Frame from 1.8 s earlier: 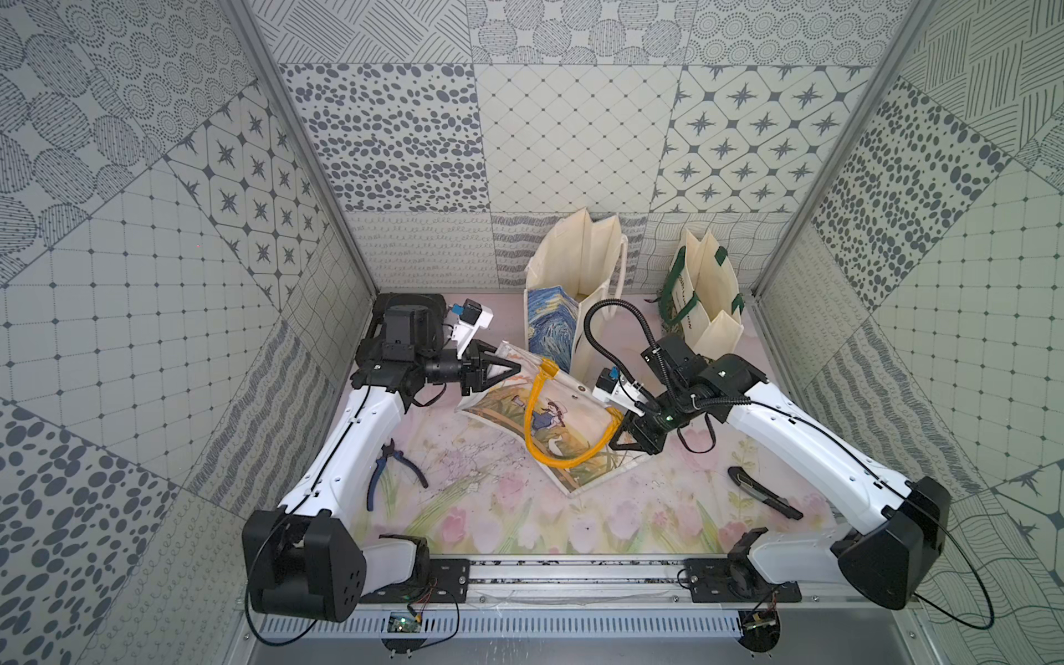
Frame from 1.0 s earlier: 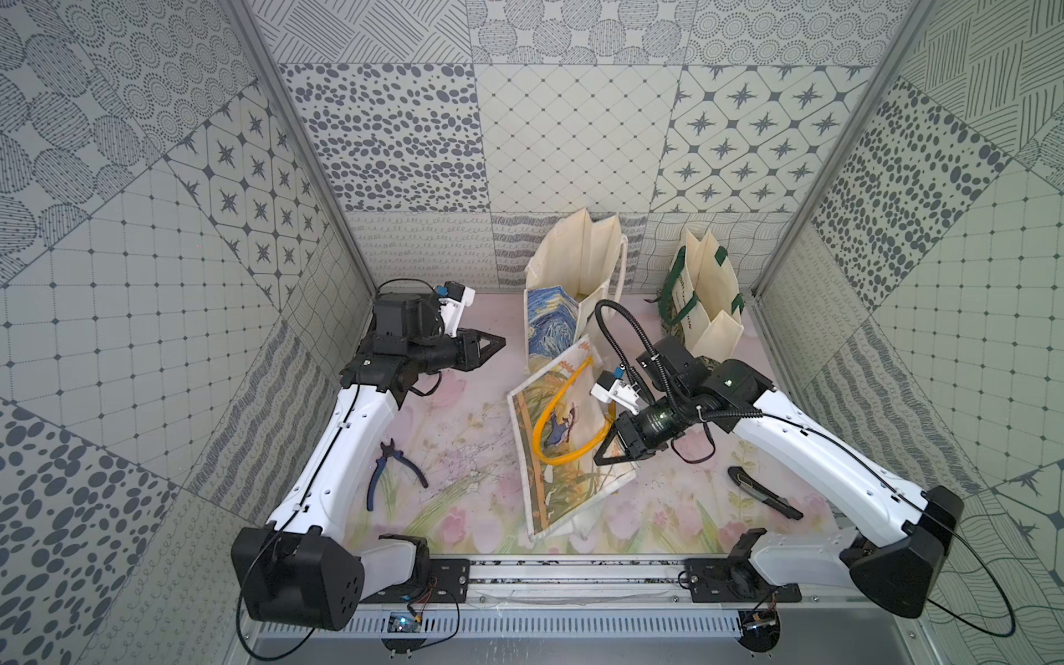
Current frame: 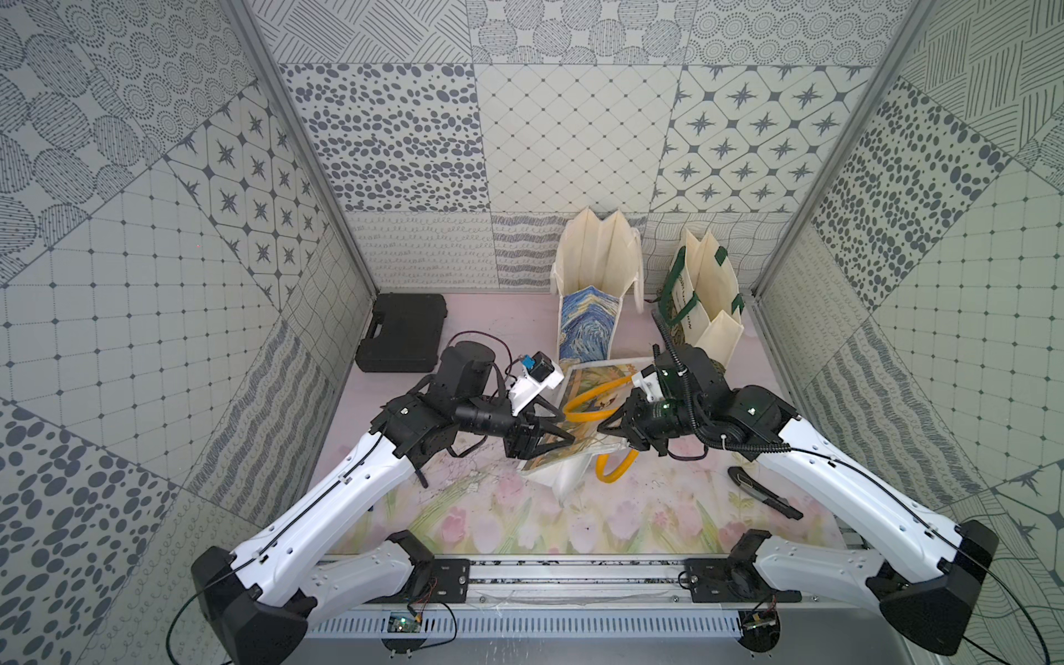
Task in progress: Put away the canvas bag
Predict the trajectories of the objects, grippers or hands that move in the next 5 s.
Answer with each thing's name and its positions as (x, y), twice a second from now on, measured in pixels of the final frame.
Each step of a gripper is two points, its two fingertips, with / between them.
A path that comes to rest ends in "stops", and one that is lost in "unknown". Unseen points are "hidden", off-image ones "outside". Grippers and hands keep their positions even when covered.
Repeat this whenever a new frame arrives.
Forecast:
canvas bag with yellow handles: (585, 422) (588, 418) (590, 415) (588, 412) (588, 411) (592, 409) (593, 406) (590, 419) (585, 437) (580, 456) (561, 461)
robot's left gripper: (564, 418)/(572, 439) (578, 449)/(585, 477) (568, 427)/(580, 450) (558, 423)/(558, 424) (551, 419)/(551, 421) (542, 424)/(542, 425) (532, 428)/(537, 435) (516, 432)/(518, 434) (511, 438)/(516, 445) (499, 435)/(509, 448) (490, 425)/(506, 442)
robot's right gripper: (600, 427)/(604, 431) (592, 419)/(596, 423) (589, 410)/(593, 414) (588, 402)/(591, 406) (586, 396)/(589, 401) (594, 388)/(596, 393) (598, 380)/(600, 385) (596, 395)/(597, 400) (596, 453)/(599, 456) (609, 480)/(613, 482) (601, 500)/(606, 502)

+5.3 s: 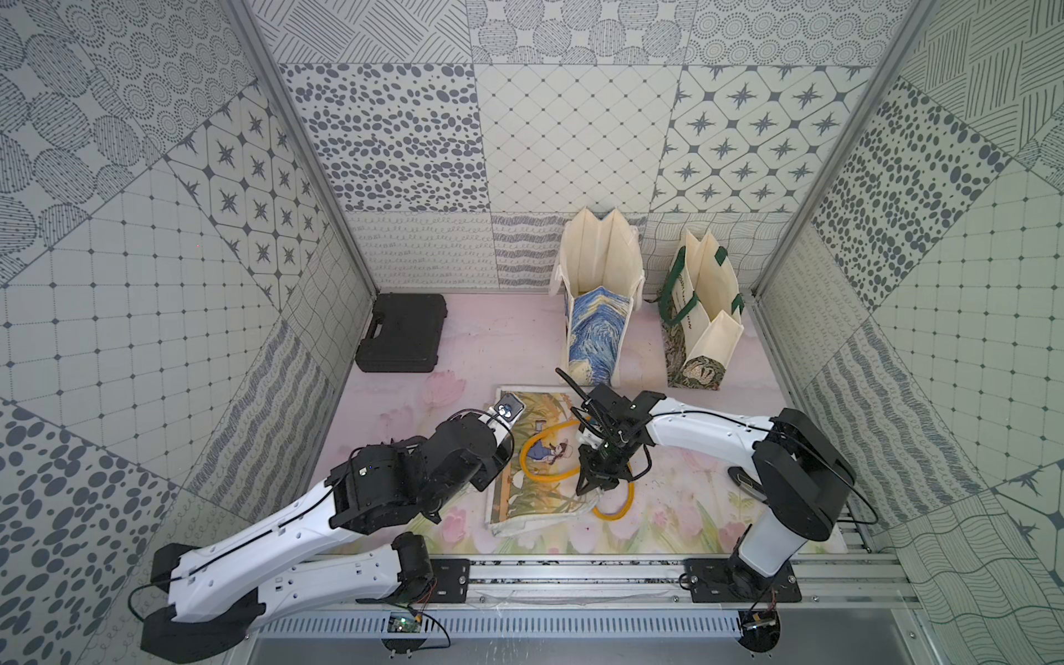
robot's left gripper: (489, 418)/(508, 436) (484, 410)/(504, 425) (494, 408)/(514, 421) (458, 404)/(478, 403) (460, 404)/(477, 398) (428, 407)/(447, 400) (409, 414)/(428, 405) (406, 414)/(426, 405) (406, 414)/(425, 405) (411, 414)/(429, 405) (427, 416)/(443, 408)
robot's right gripper: (578, 494)/(582, 495) (582, 501)/(599, 502) (598, 483)/(616, 481) (516, 463)/(531, 462) (488, 450)/(503, 449) (498, 455)/(513, 452) (502, 464)/(514, 462) (509, 470)/(515, 469) (513, 470)/(516, 469) (533, 458)/(536, 459) (571, 463)/(575, 465)

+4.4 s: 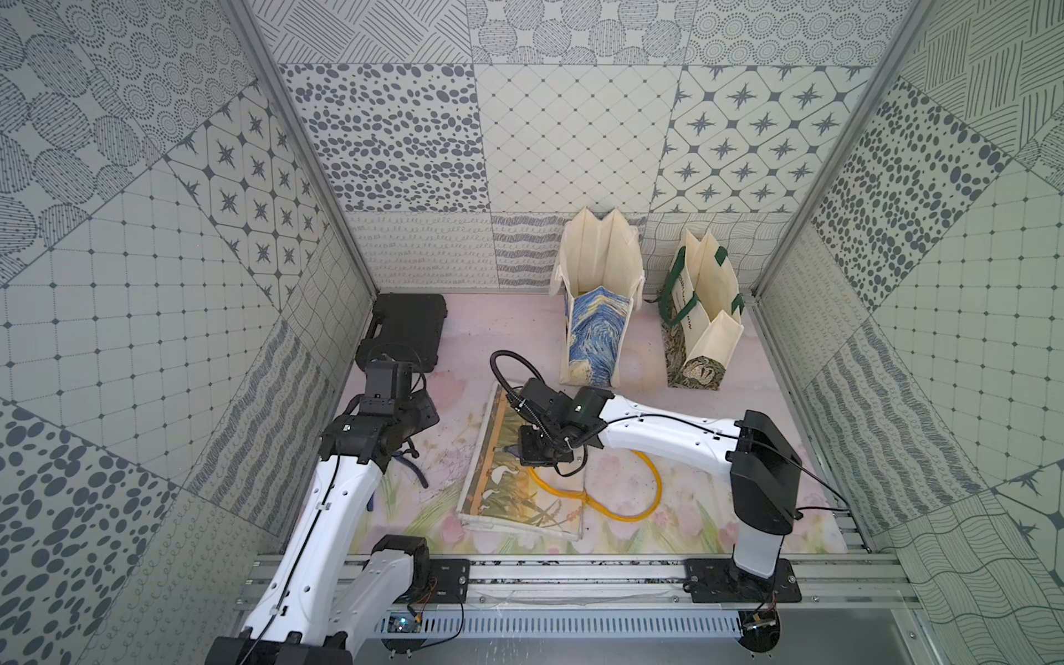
canvas bag with yellow handles: (530, 459) (542, 459) (553, 460) (562, 461) (562, 461) (562, 461) (562, 461) (562, 461) (562, 461) (562, 461) (570, 470)
robot's left gripper: (409, 414)/(427, 405) (423, 414)/(440, 406) (437, 413)/(452, 405) (465, 408)/(480, 402) (487, 401)/(502, 396) (506, 393)/(523, 390) (539, 384)/(545, 383) (541, 398)/(545, 397) (538, 396)/(544, 395) (534, 382)/(543, 381) (533, 393)/(541, 392)
robot's right gripper: (526, 459)/(528, 459) (564, 466)/(568, 468) (606, 444)/(610, 448) (645, 469)/(657, 480) (671, 455)/(687, 463) (620, 457)/(634, 463) (589, 449)/(602, 454) (587, 448)/(599, 454) (576, 484)/(591, 489) (548, 519)/(564, 523) (557, 520)/(574, 527)

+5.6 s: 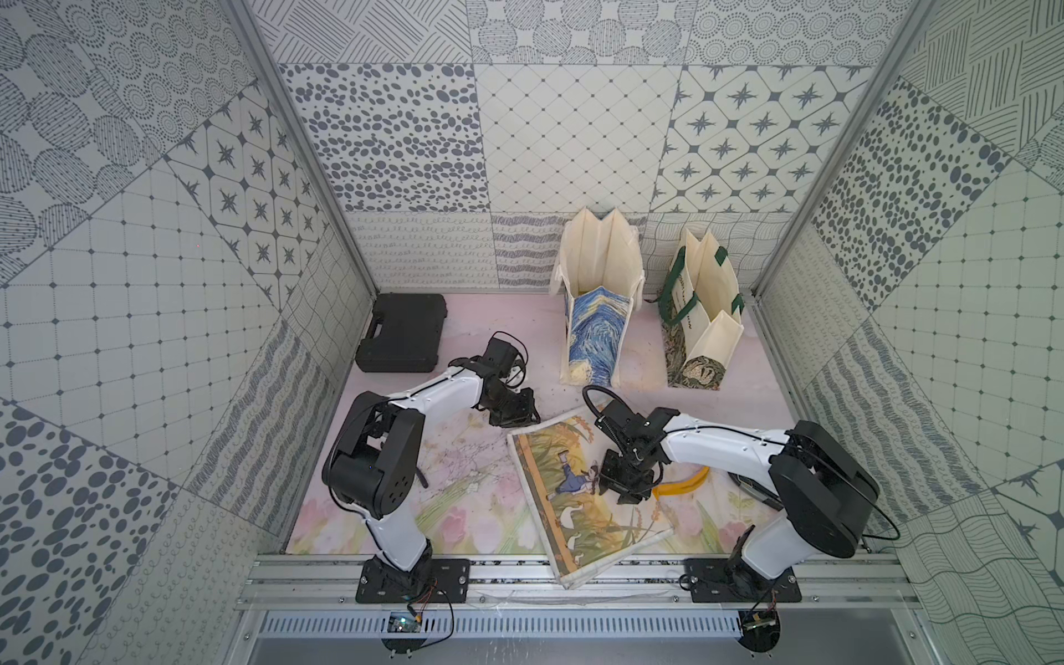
canvas bag with yellow handles: (587, 492) (588, 494) (588, 494) (588, 485) (587, 480) (586, 480) (585, 480) (577, 469) stops
canvas bag with blue Starry Night print: (598, 299) (598, 299) (588, 294) (578, 294) (583, 298) (583, 298) (582, 298) (567, 298) stops
robot's left gripper: (533, 426)/(540, 424) (524, 457)/(532, 455) (521, 462)/(530, 459) (517, 466)/(525, 464) (515, 459)/(525, 456) (520, 453)/(530, 451) (529, 439)/(539, 436) (527, 442)/(536, 440) (511, 439)/(519, 437) (509, 416)/(516, 416) (545, 437)/(546, 437)
robot's right gripper: (601, 494)/(617, 502) (584, 462)/(601, 469) (570, 440)/(585, 445) (564, 435)/(580, 439) (619, 443)/(637, 449) (653, 483)/(672, 491) (644, 483)/(661, 490) (625, 443)/(641, 449) (632, 432)/(648, 438) (626, 422)/(640, 428) (582, 434)/(596, 439)

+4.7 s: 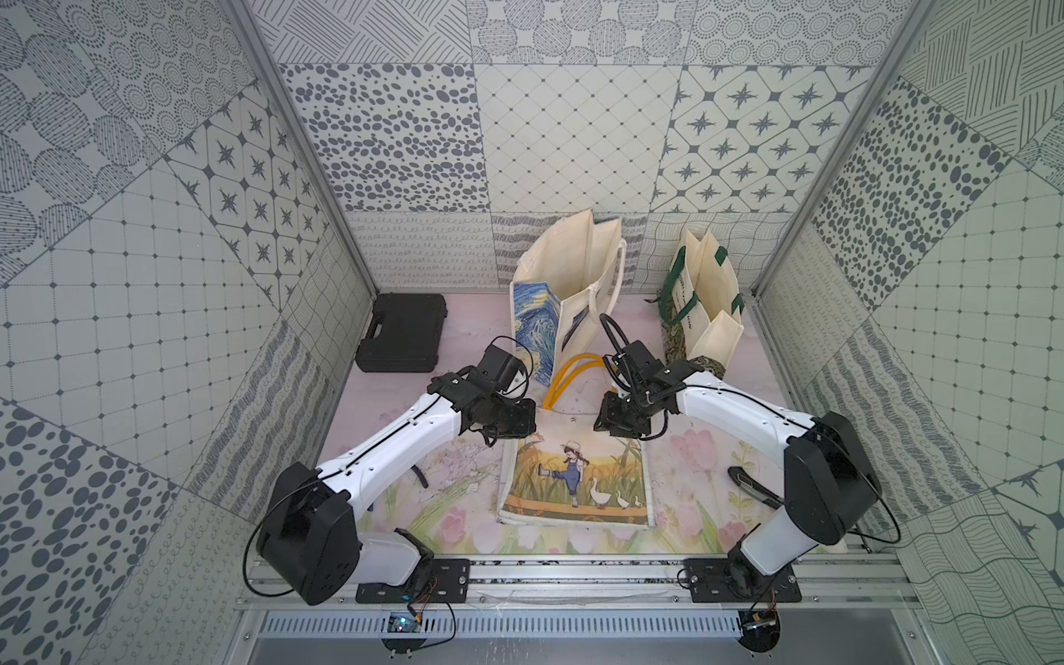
robot's left gripper: (532, 429)/(534, 429) (540, 440)/(541, 440) (517, 444)/(518, 444) (517, 439)/(518, 439) (511, 473)/(511, 473) (506, 459)/(506, 459) (522, 485)/(522, 484) (514, 480)/(515, 479) (534, 435)/(537, 434) (547, 425)/(549, 425) (553, 421)/(554, 420)
robot's right gripper: (595, 428)/(609, 433) (584, 434)/(599, 439) (606, 440)/(620, 447) (593, 449)/(608, 454) (604, 467)/(611, 469) (633, 463)/(638, 464) (618, 479)/(624, 481) (633, 470)/(641, 472) (657, 330)/(674, 336) (668, 272)/(686, 276) (682, 277)/(700, 279)

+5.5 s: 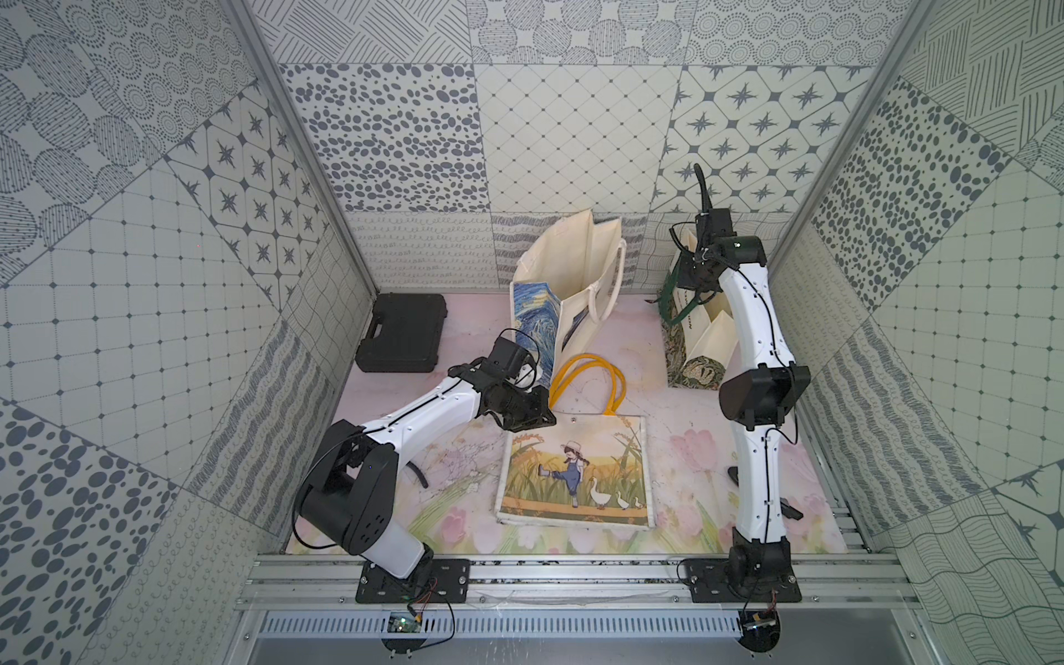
canvas bag with green handles: (702, 314) (699, 324) (687, 339) (662, 405) (640, 454) (647, 470) stops
robot's left gripper: (555, 423)/(556, 422) (555, 424)/(555, 423) (554, 409)/(555, 409) (547, 408)/(548, 408) (543, 408)/(544, 408) (540, 411)/(541, 411) (529, 437)/(529, 437) (544, 483)/(544, 483) (549, 473)/(549, 473) (557, 463)/(557, 463) (558, 461)/(558, 461)
robot's right gripper: (689, 281)/(691, 282) (692, 282)/(693, 282) (683, 306)/(684, 305) (671, 380)/(671, 379) (647, 429)/(647, 428) (634, 454)/(634, 433) (605, 444)/(602, 426) (589, 433)/(588, 417) (578, 432)/(578, 416) (576, 445)/(574, 430) (579, 460)/(578, 443)

